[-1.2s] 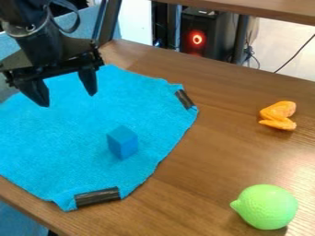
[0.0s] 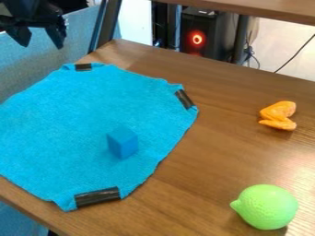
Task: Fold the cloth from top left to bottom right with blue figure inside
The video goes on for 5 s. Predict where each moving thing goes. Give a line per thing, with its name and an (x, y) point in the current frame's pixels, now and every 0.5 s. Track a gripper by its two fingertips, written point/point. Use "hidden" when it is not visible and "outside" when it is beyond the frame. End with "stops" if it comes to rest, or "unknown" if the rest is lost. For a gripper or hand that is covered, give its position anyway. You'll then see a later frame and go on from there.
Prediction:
blue cloth with taped corners: (86, 129) (86, 129) (86, 129) (86, 129) (86, 129) (85, 129) (85, 127) (85, 125) (85, 124) (85, 133) (86, 141)
black robot gripper: (26, 46)/(61, 48) (37, 43)/(68, 47) (50, 43)/(78, 48) (63, 47)/(89, 53) (67, 56)/(91, 62) (70, 63)/(90, 71) (78, 65)/(84, 69) (79, 61)/(84, 65) (76, 57)/(80, 62) (75, 75)/(76, 82) (73, 94)/(72, 102)

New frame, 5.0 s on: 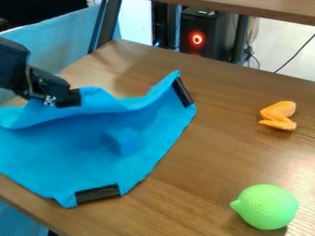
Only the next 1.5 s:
blue cloth with taped corners: (86, 141) (86, 146) (88, 149) (89, 150)
black robot gripper: (73, 94)/(72, 102) (79, 115)/(78, 124) (89, 149)/(87, 159) (75, 154)/(90, 172)

